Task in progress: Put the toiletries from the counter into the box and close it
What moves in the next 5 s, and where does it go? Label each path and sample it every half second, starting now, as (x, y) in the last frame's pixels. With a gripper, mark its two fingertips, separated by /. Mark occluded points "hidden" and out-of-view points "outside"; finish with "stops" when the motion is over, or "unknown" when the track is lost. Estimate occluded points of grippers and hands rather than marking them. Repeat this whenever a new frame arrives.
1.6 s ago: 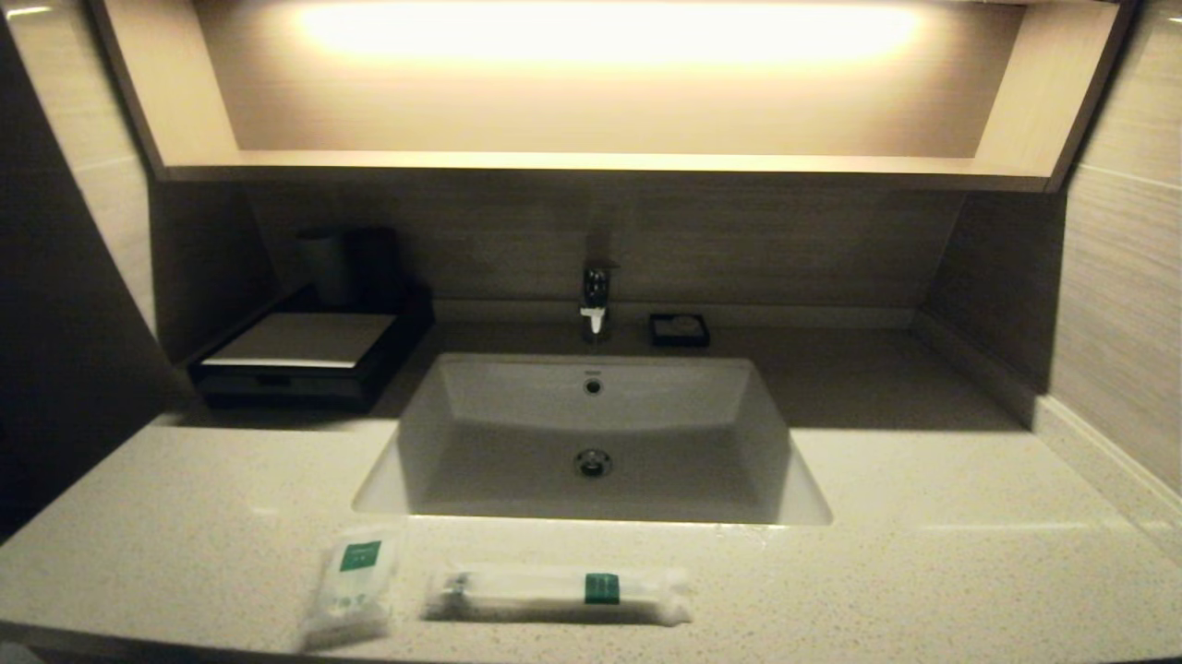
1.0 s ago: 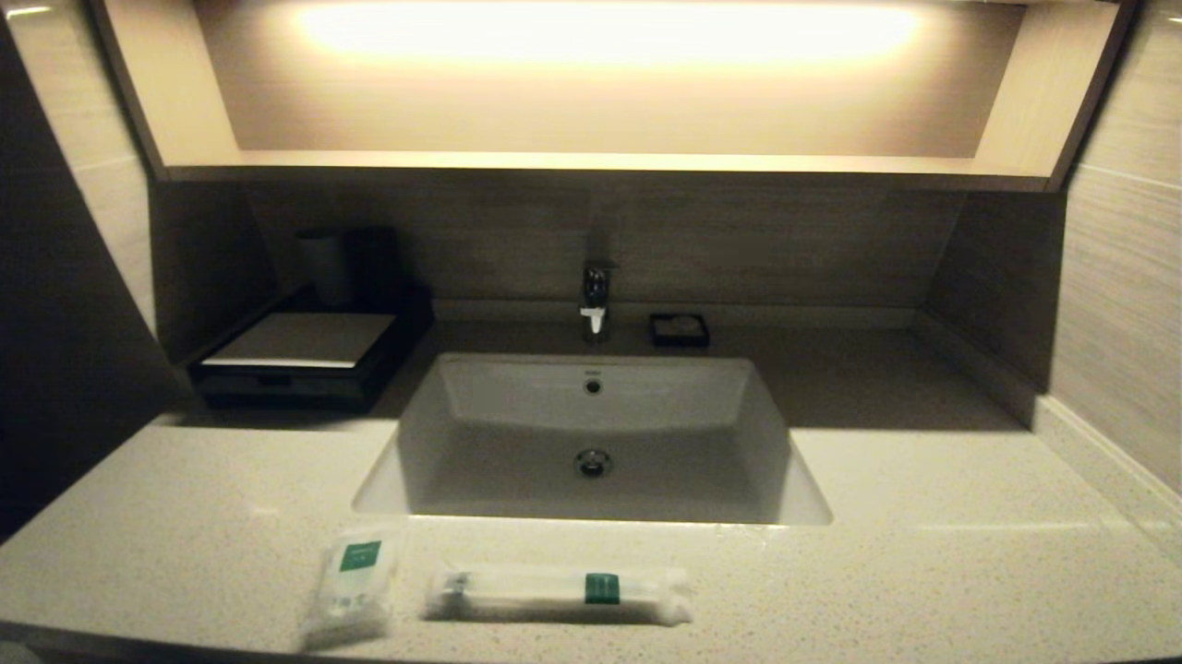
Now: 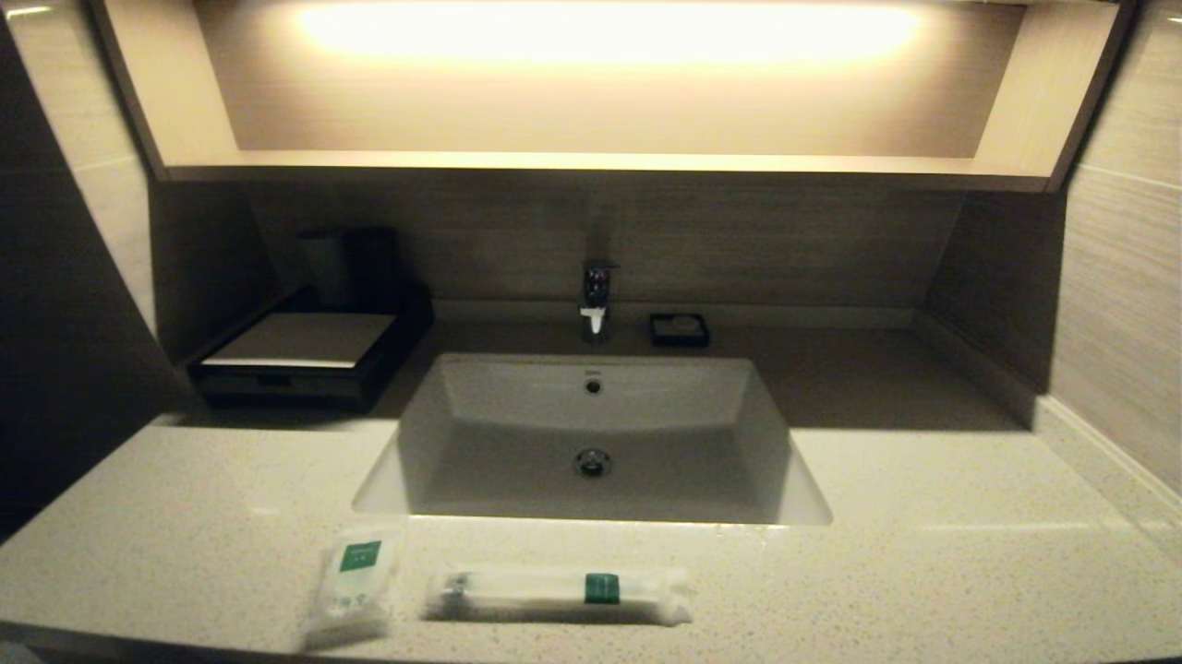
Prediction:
robot's left gripper: outside outside outside outside outside outside outside outside outside outside (111, 254)/(115, 255)

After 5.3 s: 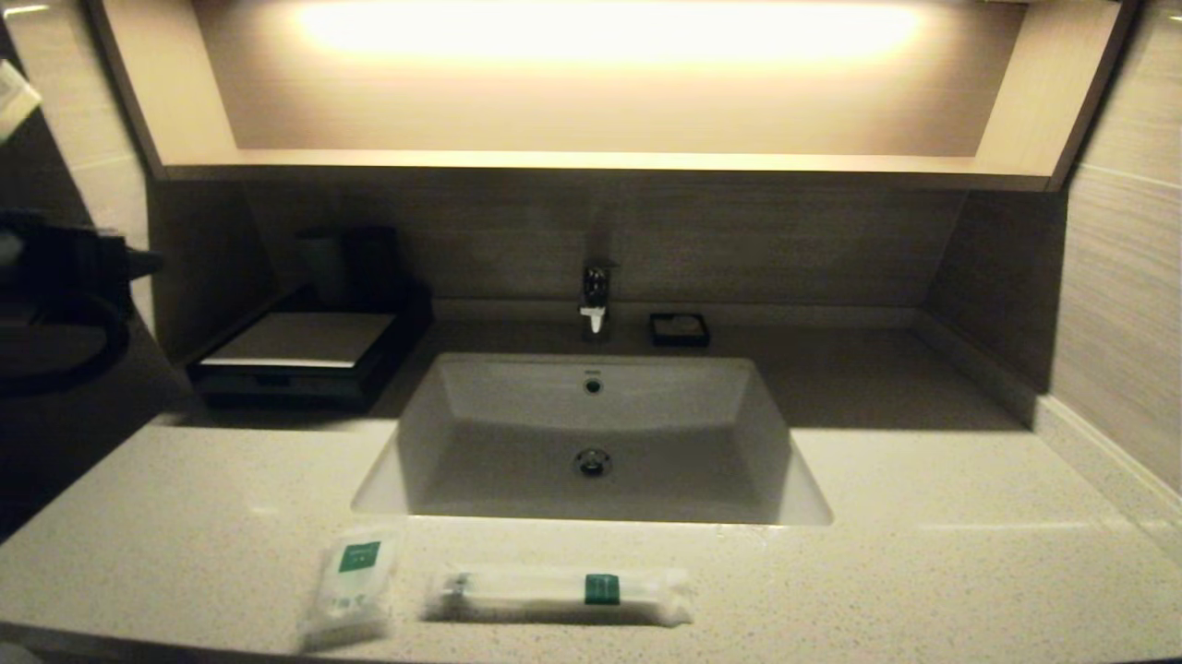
robot's left gripper: (157, 265)/(161, 265) (148, 251)/(152, 251) (112, 300)/(114, 300) (153, 339)/(155, 339) (168, 363)/(170, 363) (178, 395)/(180, 395) (181, 407)/(183, 407) (197, 418)/(200, 418) (230, 415)/(232, 415) (238, 409)/(240, 410) (244, 409)/(246, 409)

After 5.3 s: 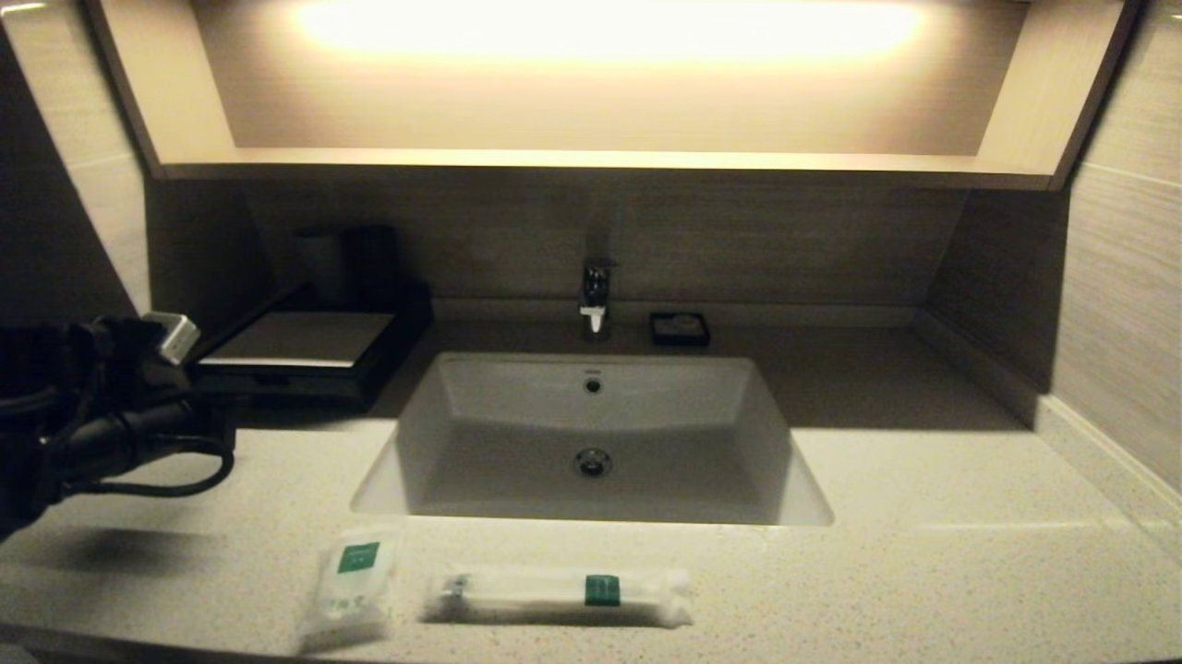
robot's left gripper: (245, 406)/(247, 406) (253, 398)/(255, 398) (255, 397)/(258, 397) (257, 397)/(259, 397) (257, 394)/(259, 395) (260, 391)/(262, 391) (269, 388)/(271, 388) stops

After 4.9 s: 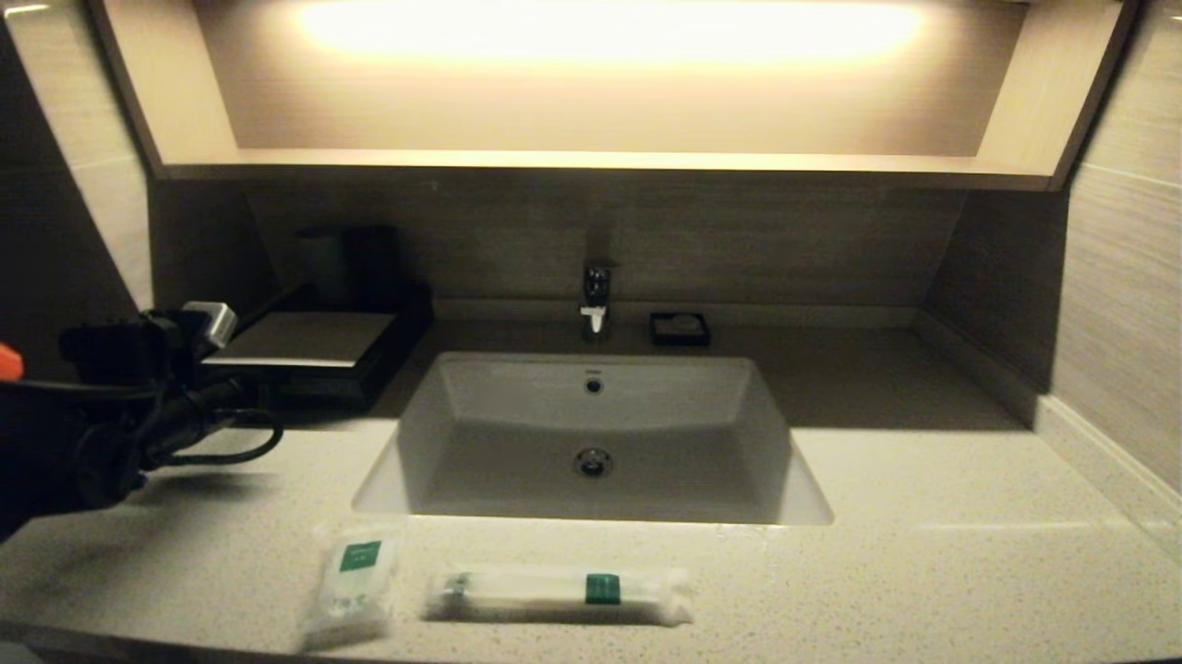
black toiletry box drawer: (301, 361) (301, 361) (301, 361) (301, 362) (295, 368) (289, 373) (281, 381) (272, 388) (267, 394) stops
robot's left gripper: (273, 381)/(275, 382) (275, 382)/(277, 382) (275, 384)/(277, 384) (273, 390)/(275, 390) (271, 396)/(273, 396) (269, 399)/(271, 399) (263, 411)/(265, 411) (256, 426)/(258, 426) (254, 435)/(256, 435) (248, 423)/(251, 423) (240, 401)/(242, 401)

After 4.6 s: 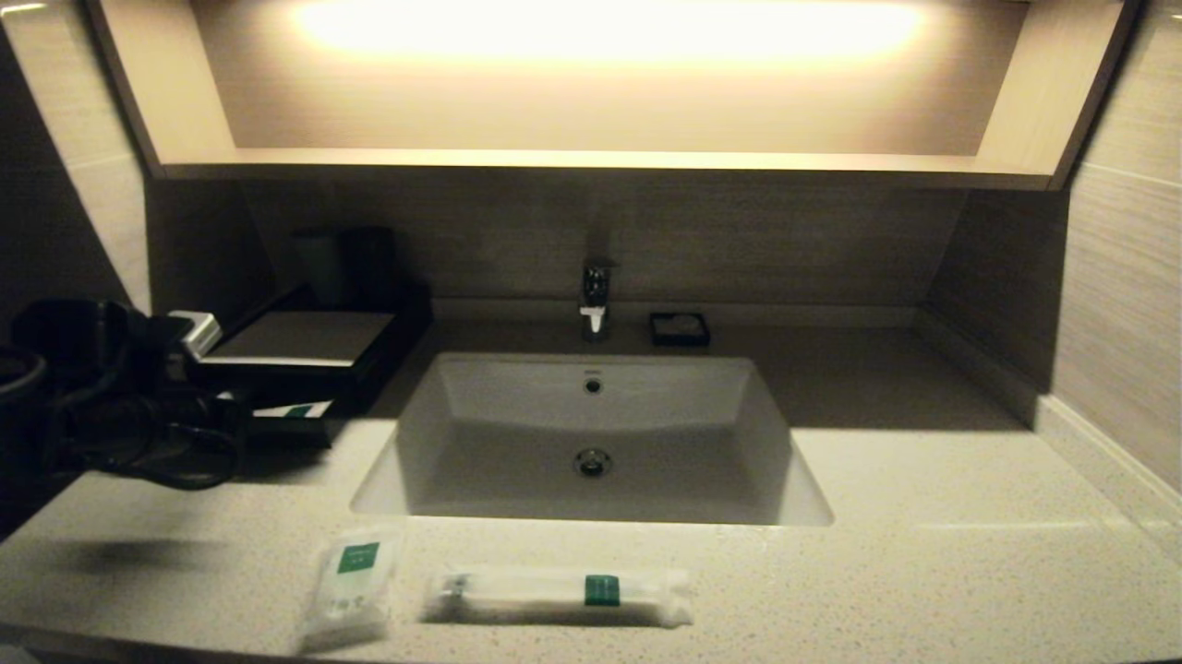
robot's left gripper: (247, 420)/(250, 421) (236, 392)/(238, 392) (225, 377)/(227, 377) (219, 411)/(222, 411) (230, 402)/(232, 402) (250, 367)/(252, 367) (248, 362)/(251, 361) (241, 379)/(243, 379) (247, 385)/(249, 385) (259, 394)/(261, 393) (269, 400)/(271, 400)

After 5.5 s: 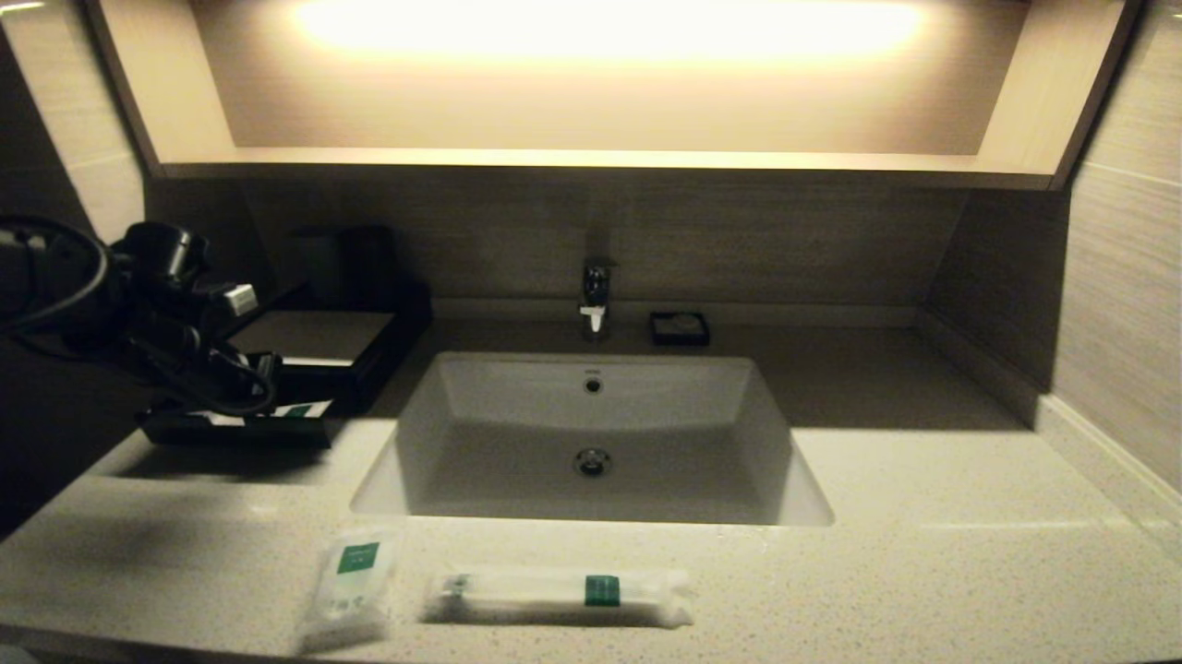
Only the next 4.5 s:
black toiletry box drawer: (260, 400) (252, 411) (243, 420) (239, 426) stops
robot's left gripper: (268, 412)/(270, 412) (260, 428)/(262, 427) (252, 436)/(254, 436) (244, 443)/(246, 443) (238, 432)/(241, 431) (235, 406)/(238, 405) (271, 443)/(274, 443) (297, 500)/(299, 501) (325, 487)/(326, 490) (368, 537)/(368, 540)

